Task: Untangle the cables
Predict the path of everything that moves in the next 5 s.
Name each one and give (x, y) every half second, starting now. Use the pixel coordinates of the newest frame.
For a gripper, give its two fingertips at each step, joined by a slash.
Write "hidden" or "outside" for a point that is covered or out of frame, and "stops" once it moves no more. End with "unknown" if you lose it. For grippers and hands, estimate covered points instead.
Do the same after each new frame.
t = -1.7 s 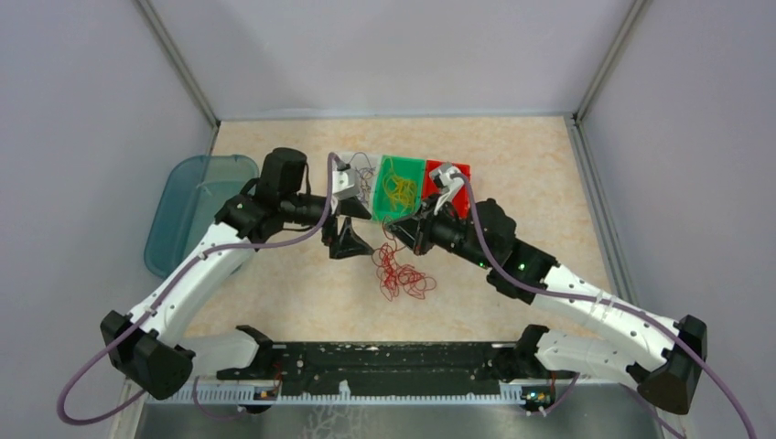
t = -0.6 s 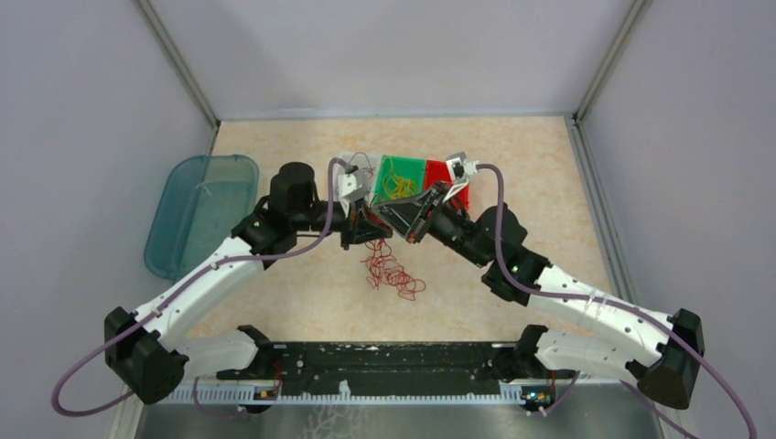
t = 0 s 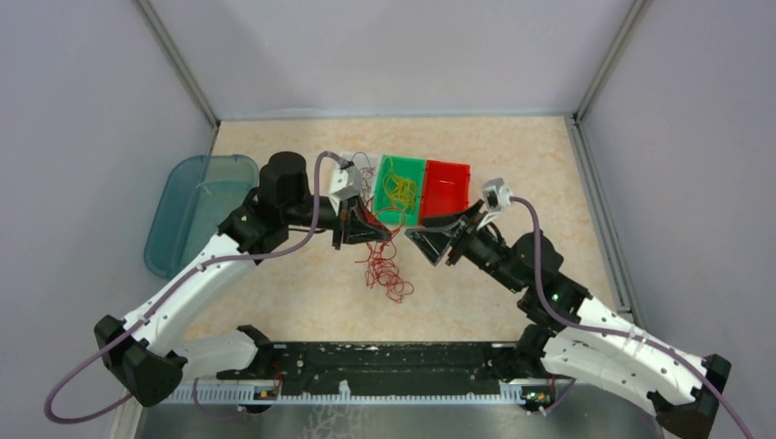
red cable: (380, 240) (379, 235) (379, 229) (378, 219) (373, 200) (364, 167) (333, 130) (311, 117) (310, 122) (309, 124) (300, 119)
red cable: (386, 269) (382, 267) (379, 265) (383, 262) (388, 266) (391, 267) (384, 258) (373, 255) (366, 259) (368, 261) (373, 279)
red cable: (392, 280) (388, 277) (385, 274) (387, 267) (390, 272) (392, 273) (385, 264) (375, 263) (370, 269) (373, 269) (376, 288)
robot's left gripper: (391, 237)/(391, 237) (390, 238)/(390, 238) (393, 237)/(393, 237) (391, 230)/(391, 230) (387, 201)/(387, 201) (381, 147)/(381, 147) (353, 70)/(353, 70) (302, 24)/(302, 24) (326, 50)/(326, 50) (333, 57)/(333, 57) (329, 43)/(329, 43)
robot's right gripper: (406, 228)/(420, 218) (391, 261)/(405, 240) (368, 237)/(384, 216) (384, 239)/(396, 228) (395, 256)/(405, 248) (401, 261)/(412, 253) (399, 268)/(409, 261) (404, 275)/(413, 269) (379, 240)/(397, 213) (327, 227)/(340, 201) (338, 261)/(344, 253)

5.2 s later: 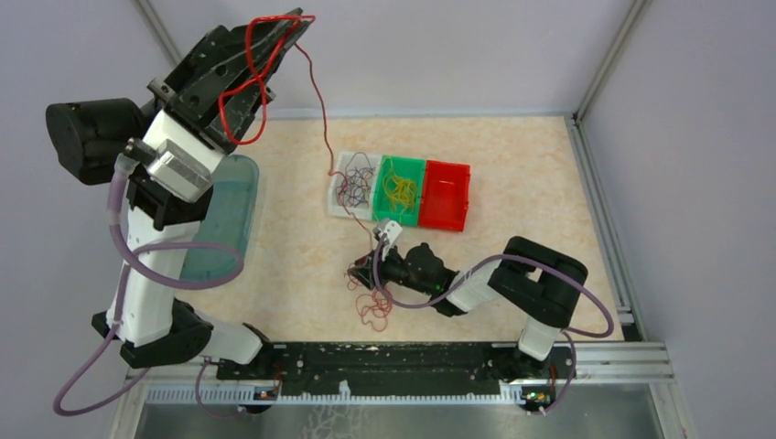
red cable: (291, 114) (209, 83) (357, 149) (394, 140) (422, 130) (445, 123) (457, 122) (463, 122) (469, 126) (472, 129) (462, 154)
robot's left gripper: (301, 17)/(301, 17) outside (379, 93)/(379, 93) (415, 125)/(415, 125) (444, 117)/(444, 117) (462, 101)/(462, 101) (469, 118)/(469, 118) (478, 111)/(478, 111) (486, 110)/(486, 110) (488, 108)/(488, 108) (478, 132)/(478, 132)
robot's right gripper: (347, 270)/(354, 262) (368, 280)/(379, 270) (368, 235)/(385, 217) (394, 210)/(418, 200) (441, 202)/(468, 201) (455, 210)/(483, 211) (467, 207)/(495, 210) (469, 209)/(497, 212) (470, 209)/(498, 213) (475, 211)/(502, 216) (473, 212)/(505, 216)

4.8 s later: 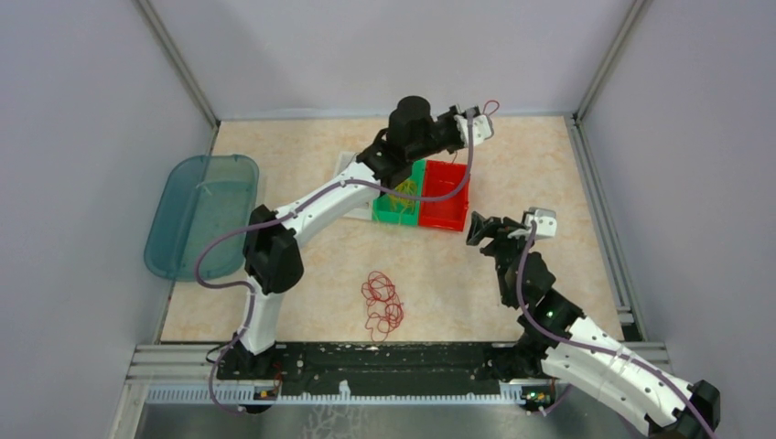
red cable: (467, 143) (452, 178) (458, 165) (456, 164) (449, 173) (447, 182) (446, 188) stops
robot's left gripper: (484, 119)/(484, 119) (460, 170)/(460, 170) (463, 166)/(463, 166) (478, 150)/(478, 150) (447, 171)/(447, 171) (442, 180)/(448, 195) (439, 156)/(449, 188) (371, 187)/(376, 218) (372, 268)/(373, 279) (378, 273)/(379, 289) (379, 274)/(379, 274)
robot's right gripper: (475, 211)/(505, 216) (473, 213)/(505, 217) (483, 210)/(514, 217) (489, 211)/(519, 220) (482, 214)/(513, 222) (482, 211)/(513, 219) (483, 204)/(512, 212) (438, 202)/(458, 202) (442, 230)/(458, 229) stops

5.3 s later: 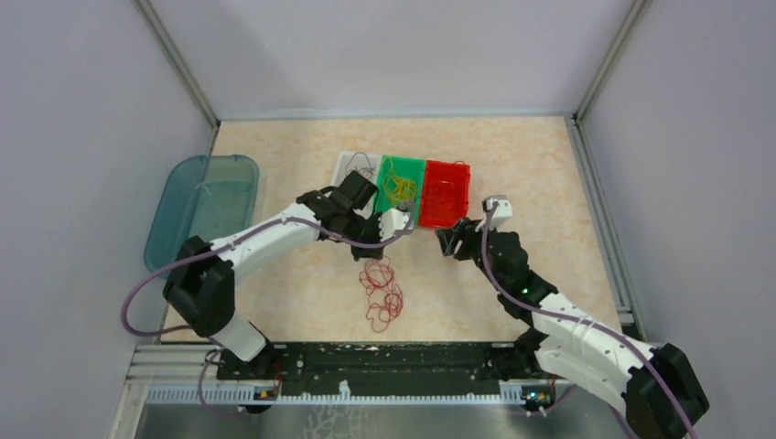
red cable: (381, 286) (385, 278) (390, 270) (395, 261) (399, 251) (404, 241) (408, 217) (391, 164) (359, 107) (303, 87) (226, 55)
red cable: (384, 304) (388, 296) (392, 287) (396, 278) (401, 265) (406, 252) (418, 245) (420, 238) (426, 235) (435, 255) (441, 278)
robot's left gripper: (382, 259)/(382, 259) (389, 228)/(389, 228) (393, 234)/(393, 234) (391, 235)/(391, 235) (395, 238)/(395, 238) (406, 219)/(406, 219) (392, 166)/(392, 166) (352, 61)/(352, 61) (288, 1)/(288, 1) outside outside
robot's right gripper: (437, 229)/(453, 227) (405, 241)/(421, 228) (385, 237)/(401, 221) (393, 231)/(409, 216) (392, 224)/(410, 211) (396, 231)/(412, 222) (413, 248)/(426, 243) (422, 253)/(433, 249) (432, 258)/(436, 257) (446, 264)/(447, 264) (456, 268)/(457, 269)

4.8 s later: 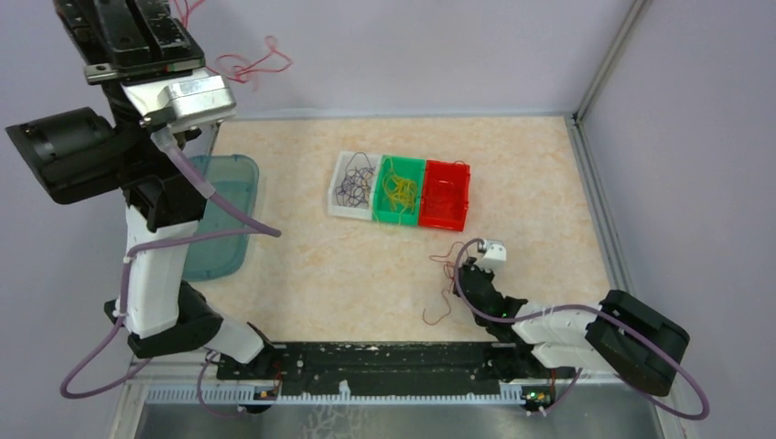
red cable: (233, 55) (252, 90) (317, 166) (355, 197) (374, 195) (399, 185) (432, 165) (448, 170) (448, 184) (444, 194) (444, 196)
red cable: (445, 279) (435, 282) (428, 290) stops
robot's left gripper: outside (290, 27)/(290, 27) (353, 100)/(353, 100) (356, 109)/(356, 109) (363, 114)/(363, 114) (386, 116)/(386, 116) (432, 109)/(432, 109) (453, 113)/(453, 113) (451, 135)/(451, 135) (451, 167)/(451, 167) (443, 177)/(440, 197)
robot's right gripper: (457, 269)/(459, 269) (422, 259)/(439, 255) (408, 236)/(427, 221) (380, 220)/(400, 201) (373, 216)/(391, 198) (421, 205)/(446, 198) (468, 213)/(494, 217) (476, 217)/(502, 223) (487, 217)/(511, 225) (489, 223)/(513, 232) (485, 225)/(510, 234)

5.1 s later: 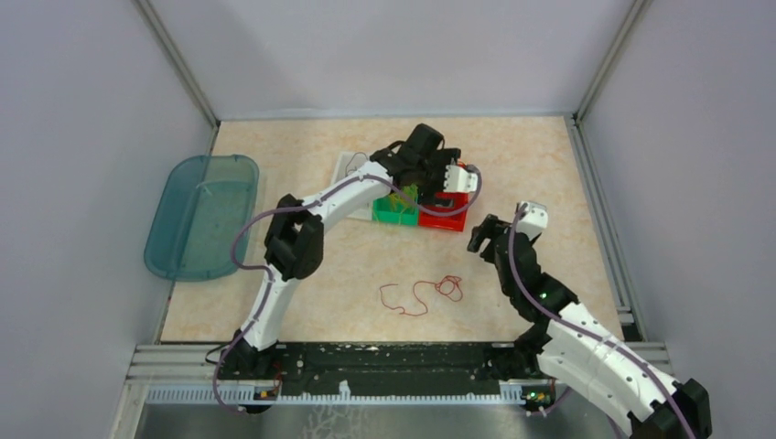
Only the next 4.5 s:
red cable: (426, 293) (426, 293) (423, 293) (415, 282) (457, 208) (479, 159) (486, 122) (497, 100) (497, 100) (476, 125)
robot's left gripper: (444, 166)/(441, 198) (408, 105)/(417, 144) (330, 142)/(352, 168) (282, 172)/(308, 186) (266, 185)/(293, 195) stops
robot's right gripper: (476, 228)/(502, 236) (443, 262)/(470, 263) (434, 283)/(453, 281) (441, 262)/(442, 262) (476, 148)/(476, 148) (485, 99)/(486, 99) (488, 66)/(488, 66) (531, 12)/(531, 12) (531, 14)/(531, 14) (488, 71)/(489, 71)

